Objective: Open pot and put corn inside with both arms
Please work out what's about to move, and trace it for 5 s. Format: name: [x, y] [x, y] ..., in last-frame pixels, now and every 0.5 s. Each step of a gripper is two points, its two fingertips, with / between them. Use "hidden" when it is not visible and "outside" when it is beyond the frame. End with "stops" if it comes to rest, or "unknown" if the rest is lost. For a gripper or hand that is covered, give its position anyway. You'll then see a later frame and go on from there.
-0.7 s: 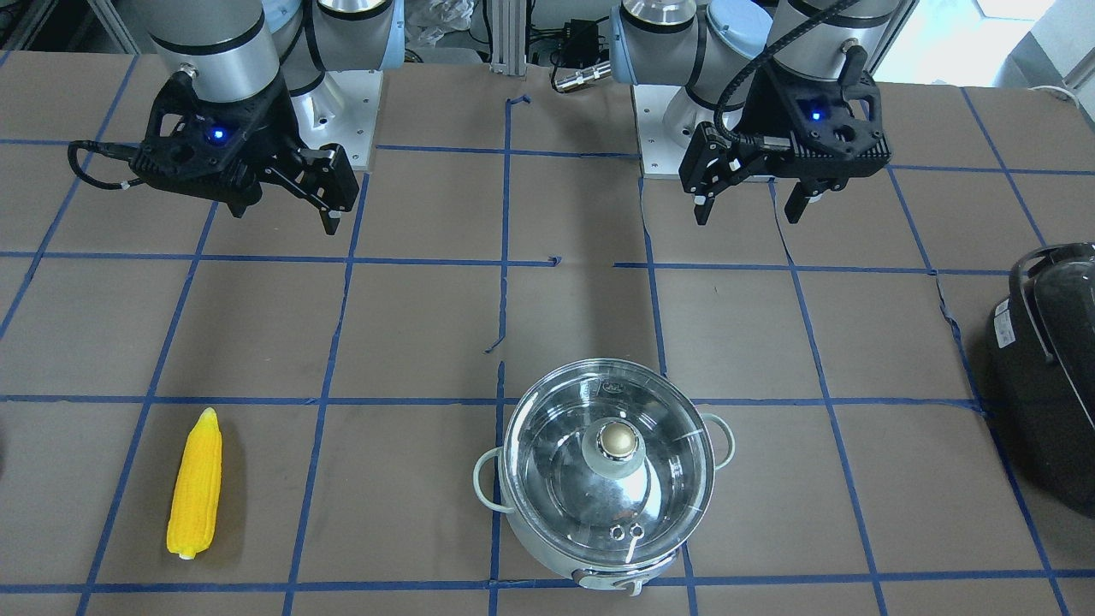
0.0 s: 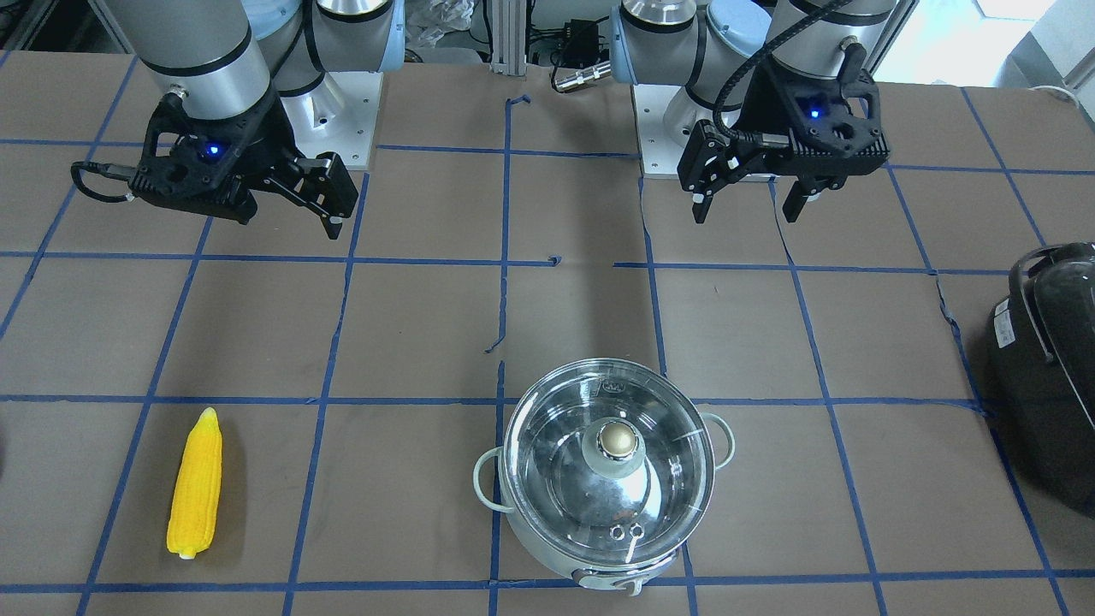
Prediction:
robot's left gripper: [782, 219]/[700, 220] [782, 218]/[700, 219] [782, 217]/[700, 218] [782, 217]/[699, 218] [782, 217]/[700, 218] [786, 223]/[703, 225] [785, 296]/[702, 301] [737, 387]/[653, 395] [672, 430]/[592, 437] [653, 439]/[578, 445] [644, 445]/[583, 450]
robot's right gripper: [333, 232]/[251, 218] [327, 226]/[244, 217] [335, 220]/[251, 212] [334, 221]/[251, 213] [333, 224]/[249, 216] [330, 226]/[246, 217] [302, 232]/[217, 224] [238, 270]/[153, 268] [194, 382]/[112, 388] [225, 460]/[154, 465] [235, 475]/[174, 480]

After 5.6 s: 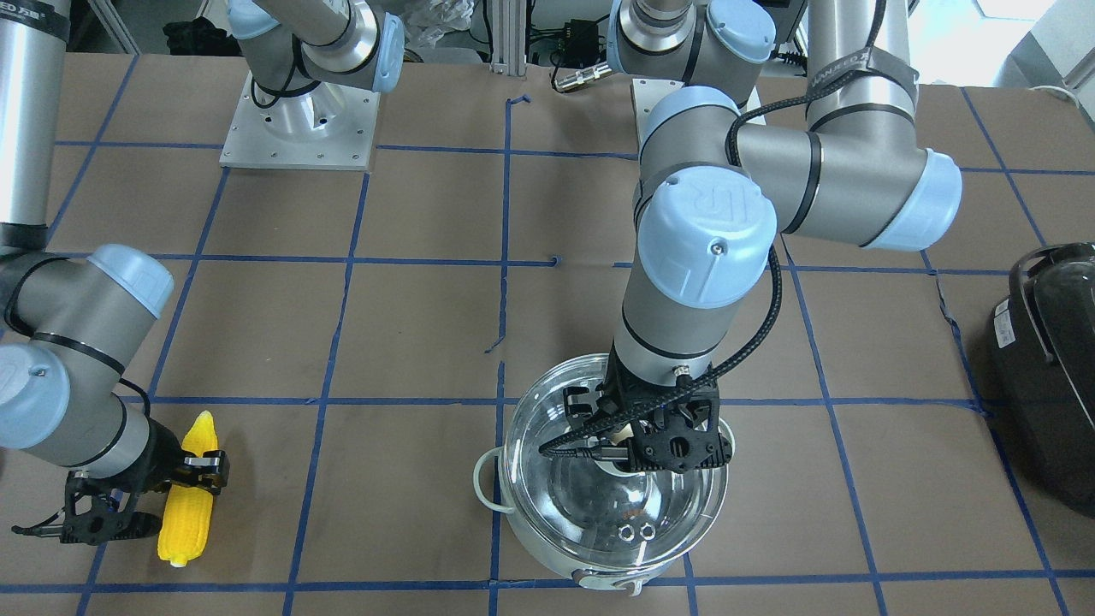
yellow corn cob: [190, 489] [254, 465] [345, 460] [454, 469] [563, 477] [610, 479] stops
glass pot lid with knob: [618, 457] [746, 440] [801, 429] [809, 423] [818, 417] stops
robot's left gripper: [644, 443]/[601, 445] [752, 420]/[708, 423] [901, 406]/[863, 409] [884, 406]/[851, 409] [852, 403]/[820, 404] [849, 408]/[817, 408] [857, 407]/[817, 409] [896, 399]/[829, 399] [870, 350]/[787, 352] [780, 243]/[694, 253] [765, 211]/[681, 216]
robot's right gripper: [217, 485]/[187, 487] [253, 474]/[221, 474] [438, 417]/[411, 415] [591, 419]/[565, 418] [638, 433]/[590, 441] [651, 432]/[575, 447] [546, 420]/[460, 428] [356, 342]/[269, 334] [329, 248]/[247, 242] [312, 202]/[229, 194] [308, 196]/[223, 188]

